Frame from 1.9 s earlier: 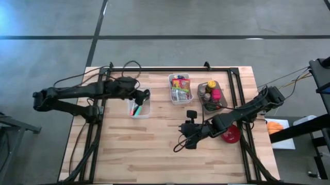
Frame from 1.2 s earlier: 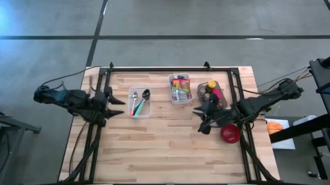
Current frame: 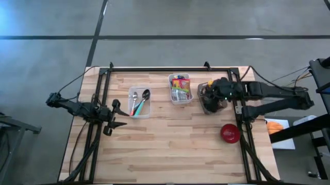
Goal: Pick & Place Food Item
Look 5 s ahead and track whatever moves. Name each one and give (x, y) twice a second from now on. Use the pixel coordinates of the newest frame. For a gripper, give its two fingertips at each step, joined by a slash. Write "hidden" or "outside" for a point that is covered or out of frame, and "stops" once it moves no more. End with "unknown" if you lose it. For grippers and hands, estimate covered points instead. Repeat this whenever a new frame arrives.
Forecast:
robot's right gripper: (203, 95)/(205, 93) (209, 89)/(210, 88) (204, 84)/(206, 84) (200, 86)/(202, 85) (196, 99)/(198, 98) (198, 102)/(206, 98) (203, 105)/(213, 100) (204, 105)/(214, 99) (204, 105)/(214, 99) (204, 106)/(212, 98) (203, 106)/(211, 99)

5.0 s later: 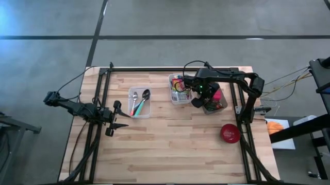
robot's right gripper: (203, 106)/(211, 99) (205, 105)/(209, 100) (207, 104)/(209, 102) (209, 104)/(209, 104) (209, 104)/(209, 104) (207, 102)/(207, 102) (207, 102)/(207, 102) (206, 102)/(207, 100) (205, 104)/(210, 101) (205, 105)/(209, 102) (206, 105)/(206, 105)

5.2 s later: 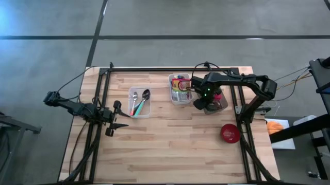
robot's right gripper: (205, 106)/(205, 106) (205, 104)/(205, 104) (203, 100)/(203, 100) (204, 98)/(204, 98) (203, 98)/(203, 98) (205, 99)/(205, 99) (205, 98)/(206, 98) (206, 98)/(206, 98) (206, 99)/(206, 99) (203, 101)/(208, 99) (202, 102)/(207, 100)

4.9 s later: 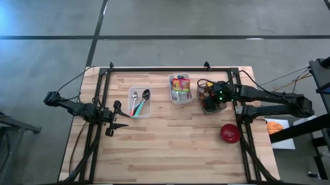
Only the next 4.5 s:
robot's right gripper: (202, 102)/(208, 100) (205, 96)/(211, 93) (211, 95)/(216, 93) (214, 102)/(214, 95) (214, 102)/(213, 96) (209, 108)/(209, 101) (206, 111)/(206, 102) stops

